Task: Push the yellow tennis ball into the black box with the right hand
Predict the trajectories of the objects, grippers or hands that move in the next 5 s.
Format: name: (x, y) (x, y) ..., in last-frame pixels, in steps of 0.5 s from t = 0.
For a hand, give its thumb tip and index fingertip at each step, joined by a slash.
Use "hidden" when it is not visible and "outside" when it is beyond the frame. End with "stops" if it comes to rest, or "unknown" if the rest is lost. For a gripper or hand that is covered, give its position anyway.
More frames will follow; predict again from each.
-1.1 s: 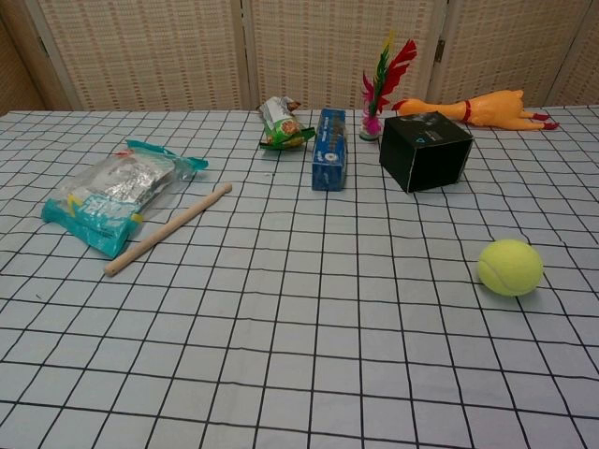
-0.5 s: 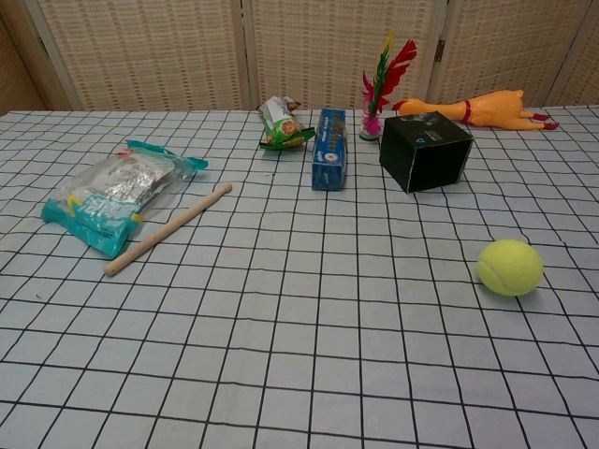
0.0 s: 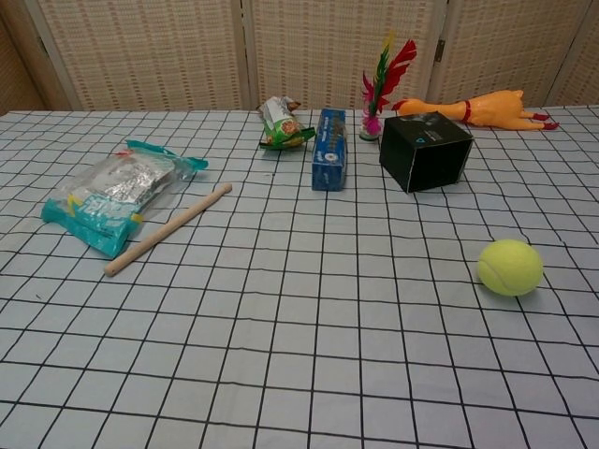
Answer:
yellow tennis ball: (510, 268) (510, 268) (510, 268) (508, 262) (505, 253) (497, 230) (498, 227) (495, 221) (483, 211) (466, 199) (456, 190)
right five-fingered robot hand: outside (597, 316)/(597, 310) (590, 316)/(583, 316) (567, 309)/(554, 312) (537, 298)/(524, 298) (529, 289)/(516, 287) (536, 263)/(523, 259) (539, 258)/(527, 256) (525, 253)/(515, 250) (507, 244)/(498, 241) (491, 232)/(483, 228)

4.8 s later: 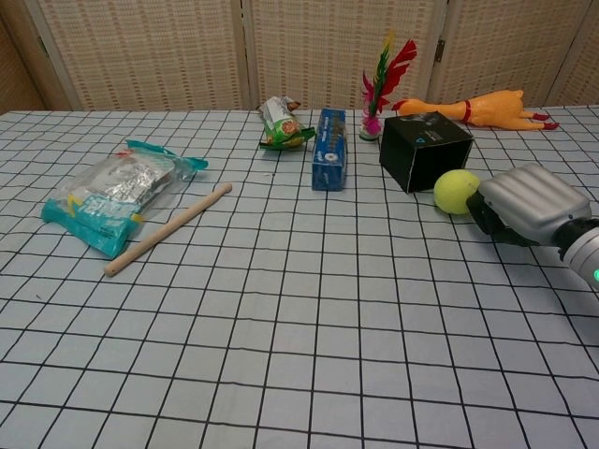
yellow tennis ball: (458, 192) (453, 187) (450, 186) (453, 188) (451, 182) (440, 172) (427, 158) (420, 155) (416, 155) stops
right five-fingered robot hand: (495, 238)/(487, 233) (486, 223)/(477, 222) (480, 215)/(471, 214) (477, 212)/(468, 211) (464, 218)/(459, 209) (457, 230)/(442, 194) (448, 227)/(422, 167) (447, 227)/(418, 162) (454, 237)/(424, 166) (488, 231)/(463, 142) outside

